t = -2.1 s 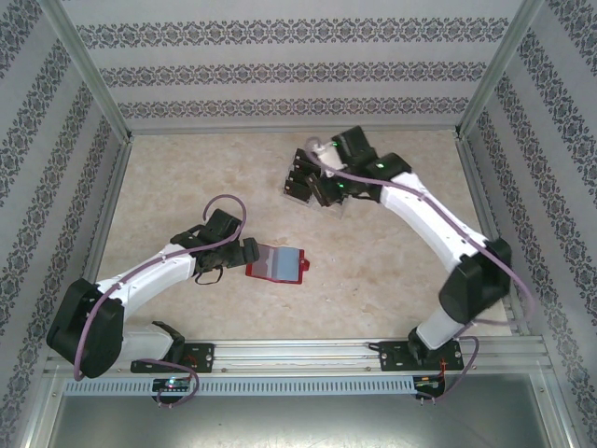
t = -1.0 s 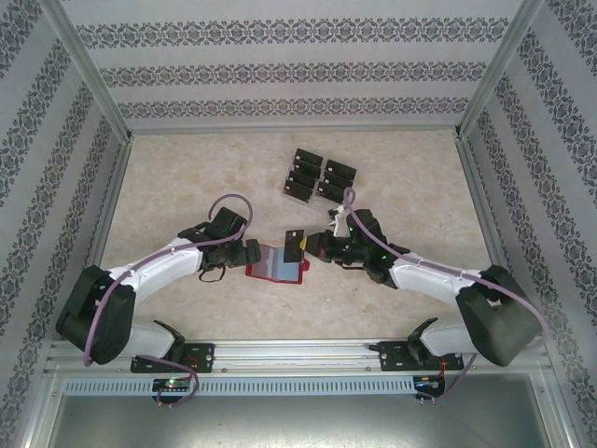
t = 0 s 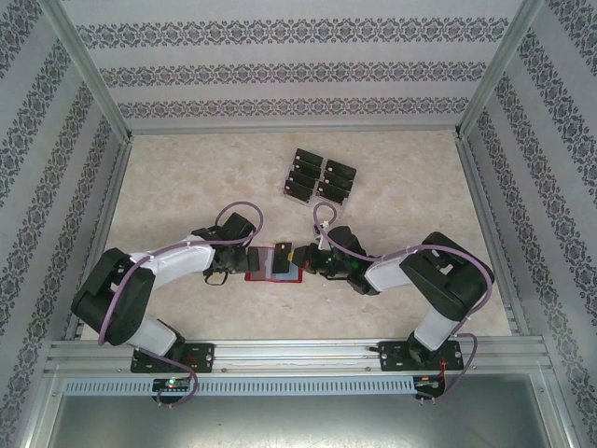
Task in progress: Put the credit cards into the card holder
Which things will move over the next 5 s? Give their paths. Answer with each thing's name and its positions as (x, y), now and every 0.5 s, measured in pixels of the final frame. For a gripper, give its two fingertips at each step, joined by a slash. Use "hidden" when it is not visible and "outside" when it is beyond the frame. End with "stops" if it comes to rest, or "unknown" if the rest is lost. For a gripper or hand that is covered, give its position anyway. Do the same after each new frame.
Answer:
black credit card: (282, 258) (282, 261) (282, 262) (279, 263) (278, 263) (276, 262) (275, 261) (273, 262) (271, 262) (267, 262) (262, 261)
robot's right gripper: (289, 257)/(290, 257) (290, 260)/(290, 260) (291, 262)/(291, 262) (287, 261)/(287, 262) (286, 262)/(287, 262) (284, 260)/(285, 260) (282, 260)/(282, 261) (279, 261)/(280, 261) (281, 261)/(281, 261) (274, 262)/(275, 262) (269, 261)/(271, 263)

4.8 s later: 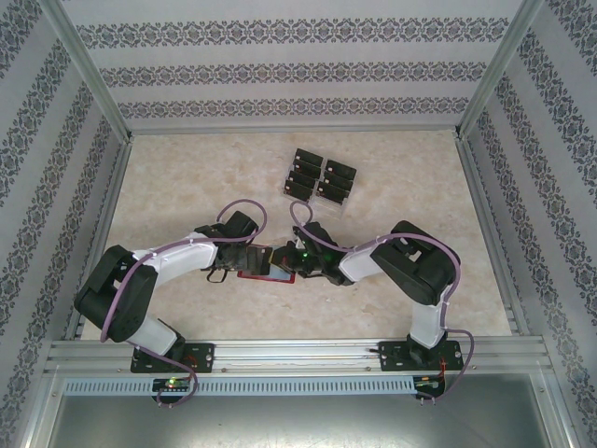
red card holder: (268, 263) (268, 263) (270, 264) (271, 264) (271, 264) (271, 264) (270, 264) (274, 262) (282, 258) stops
robot's left gripper: (215, 262)/(247, 262) (215, 262)/(248, 262) (222, 254)/(255, 254) (240, 259)/(272, 261) (242, 261)/(274, 264) (237, 261)/(269, 263) (231, 261)/(263, 263) (231, 259)/(263, 260) (234, 255)/(266, 256) (231, 256)/(263, 257) (225, 257)/(257, 258)
robot's right gripper: (270, 261)/(271, 261) (267, 257)/(276, 263) (282, 269)/(282, 269) (282, 269)/(283, 269) (284, 269)/(284, 269) (284, 268)/(285, 268) (285, 267)/(285, 267) (286, 266)/(287, 266) (298, 257)/(299, 258) (294, 239)/(303, 242) (289, 257)/(300, 259)

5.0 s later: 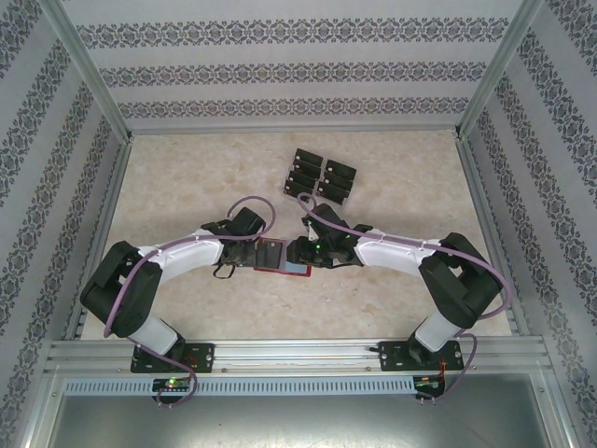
robot's left gripper: (225, 256)/(258, 257) (224, 262)/(256, 262) (225, 264)/(257, 264) (225, 264)/(257, 264) (222, 260)/(254, 257) (210, 255)/(242, 245) (206, 250)/(238, 238) (218, 252)/(251, 246) (222, 257)/(255, 254) stops
robot's right gripper: (289, 257)/(301, 259) (291, 258)/(303, 260) (288, 257)/(301, 259) (276, 254)/(288, 256) (269, 252)/(281, 255) (256, 253)/(267, 256) (245, 244)/(257, 247) (296, 195)/(308, 198) (317, 176)/(329, 174) (327, 189)/(337, 185) (332, 188)/(340, 183)

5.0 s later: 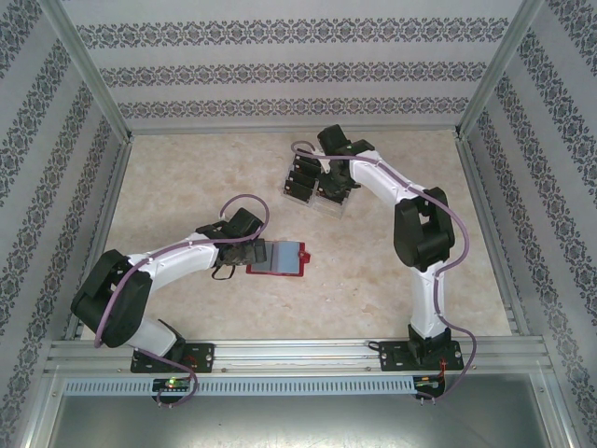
black credit card: (331, 192) (329, 193) (328, 190) (326, 187) (324, 183) (316, 189) (299, 223) (285, 245) (282, 249) stops
robot's right gripper: (332, 188)/(340, 183) (331, 191)/(336, 188) (333, 188)/(333, 188) (331, 187)/(332, 187) (326, 179)/(326, 179) (321, 180)/(322, 180) (307, 230)/(308, 230) (292, 245)/(293, 246) (288, 250)/(289, 250) stops

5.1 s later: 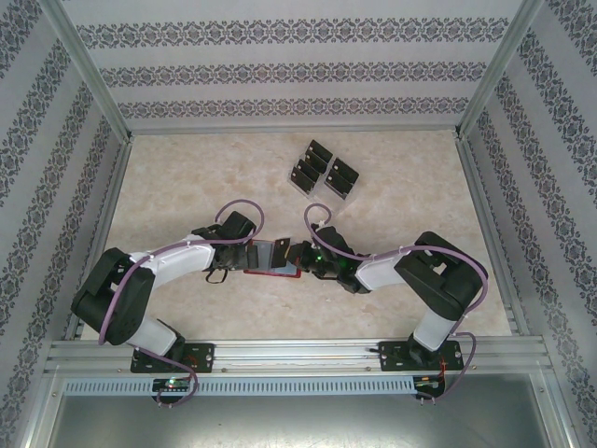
black credit card: (280, 253) (279, 253) (278, 252) (277, 253) (278, 256) (277, 256) (275, 255) (273, 256) (269, 255) stops
robot's right gripper: (287, 254)/(287, 254) (286, 256)/(287, 256) (285, 254)/(285, 255) (286, 257)/(286, 258) (286, 258)/(287, 259) (283, 255)/(284, 256) (282, 256)/(283, 256) (278, 257)/(279, 258) (279, 258)/(279, 258) (272, 257)/(274, 258) (274, 256)/(284, 262)

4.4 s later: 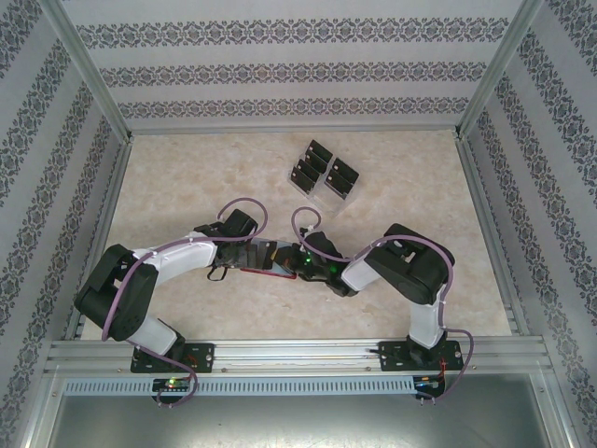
robot's left gripper: (215, 258)/(247, 258) (215, 258)/(247, 258) (234, 249)/(266, 251) (243, 255)/(275, 259) (240, 253)/(272, 257) (229, 251)/(262, 254) (234, 248)/(266, 250) (240, 250)/(272, 252) (240, 252)/(272, 255) (239, 248)/(271, 249) (223, 256)/(255, 255)
robot's right gripper: (273, 257)/(273, 257) (272, 256)/(282, 262) (287, 262)/(288, 262) (288, 262)/(288, 262) (288, 261)/(289, 262) (288, 261)/(289, 262) (289, 260)/(290, 261) (292, 259)/(292, 259) (294, 259)/(294, 259) (290, 242)/(296, 244) (293, 254)/(303, 257)

